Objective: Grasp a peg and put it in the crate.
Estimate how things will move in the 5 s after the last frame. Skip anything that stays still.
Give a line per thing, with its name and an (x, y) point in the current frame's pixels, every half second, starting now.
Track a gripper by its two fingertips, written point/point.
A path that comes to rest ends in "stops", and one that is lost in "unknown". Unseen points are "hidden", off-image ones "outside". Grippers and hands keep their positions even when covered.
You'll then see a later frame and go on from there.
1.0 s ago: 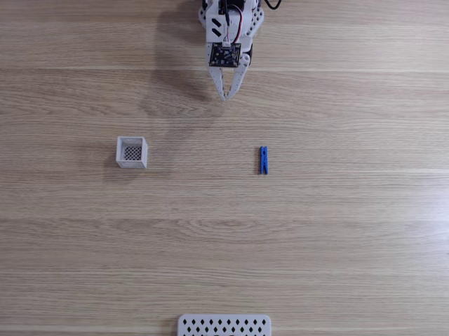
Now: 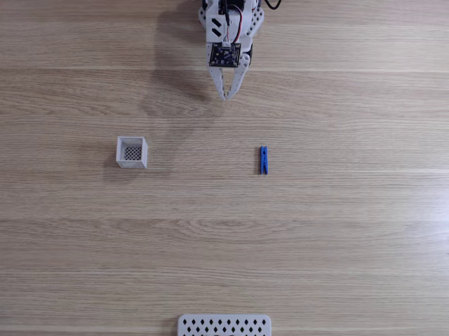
gripper: (225, 99)/(225, 99) (225, 99)/(225, 99) (225, 99)/(225, 99) (237, 95)/(237, 95) (249, 138)/(258, 138) (258, 153)/(270, 153) (256, 148)/(268, 148) (250, 151)/(269, 152) (251, 164)/(270, 165) (252, 166)/(256, 166) (258, 187)/(262, 187)

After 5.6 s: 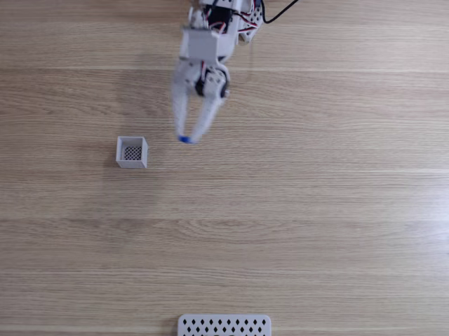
blue clothes peg: (185, 139) (148, 138) (111, 136) (114, 147) (114, 148) (129, 150) stops
gripper: (181, 143)/(186, 144) (129, 133)/(134, 135) (104, 137)/(108, 139) (107, 149)/(111, 151) (108, 149)/(112, 152) (123, 153)/(127, 155) (117, 148)/(120, 151) (116, 149)/(123, 153) (113, 144)/(114, 144) (134, 135)/(134, 135) (131, 134)/(131, 134)

